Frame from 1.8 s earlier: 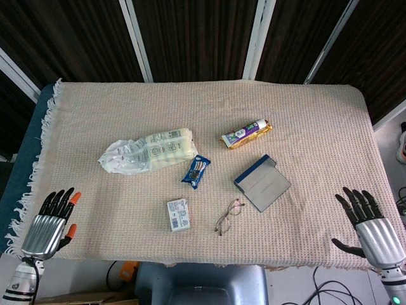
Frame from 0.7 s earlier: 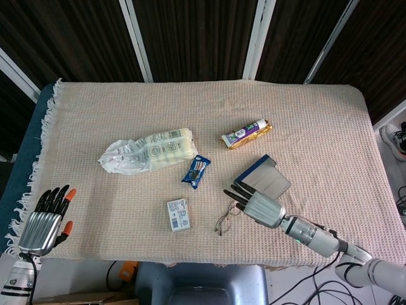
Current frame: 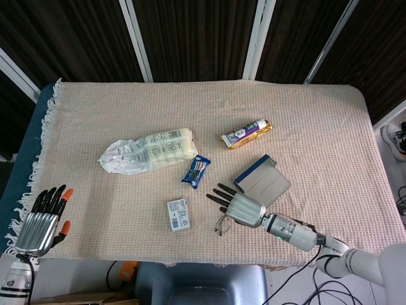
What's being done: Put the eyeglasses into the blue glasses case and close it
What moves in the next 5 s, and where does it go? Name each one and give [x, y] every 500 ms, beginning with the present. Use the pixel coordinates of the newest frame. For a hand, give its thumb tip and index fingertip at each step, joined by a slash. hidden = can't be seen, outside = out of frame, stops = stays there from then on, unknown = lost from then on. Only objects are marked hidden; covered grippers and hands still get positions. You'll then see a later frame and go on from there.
thin-framed eyeglasses: [230, 217] [229, 216] [229, 214] [237, 206] [263, 192] [271, 181] [262, 178] [257, 177] stops
right robot hand: [227, 216]/[220, 209] [225, 215]/[220, 210] [225, 214]/[221, 210] [233, 208]/[229, 205] [259, 195]/[255, 192] [267, 185]/[263, 182] [259, 182]/[254, 178] [255, 182]/[248, 177] [267, 180]/[255, 169] [282, 192]/[271, 176] [292, 202]/[282, 182]

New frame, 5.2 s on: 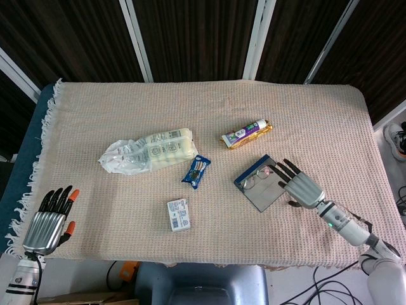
thin-framed eyeglasses: [256, 177] [256, 177] [255, 177] [253, 173] [252, 172] [256, 175] [268, 194] [267, 203] [266, 205] hidden hidden
blue glasses case: [263, 183] [263, 183] [261, 182] [258, 178] [256, 175] [259, 179] [272, 200] [270, 207] [269, 205] [272, 198] [278, 194]
right robot hand: [289, 203]/[279, 183] [281, 200]/[271, 184] [275, 197]/[266, 184] [269, 194]/[263, 182] [264, 189]/[258, 176] [268, 194]/[263, 182] [282, 215]/[277, 203] [276, 222]/[273, 209] [273, 217]/[270, 203] [277, 207]/[270, 191] [285, 199]/[277, 181]

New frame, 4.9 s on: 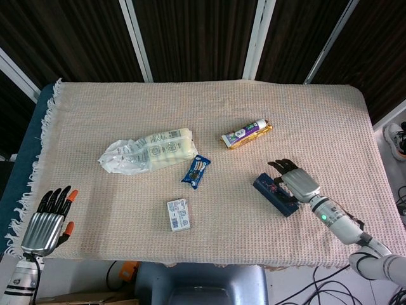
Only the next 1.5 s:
right robot hand: [284, 200]/[275, 182] [289, 195]/[282, 177] [293, 192]/[283, 167] [295, 190]/[284, 161]

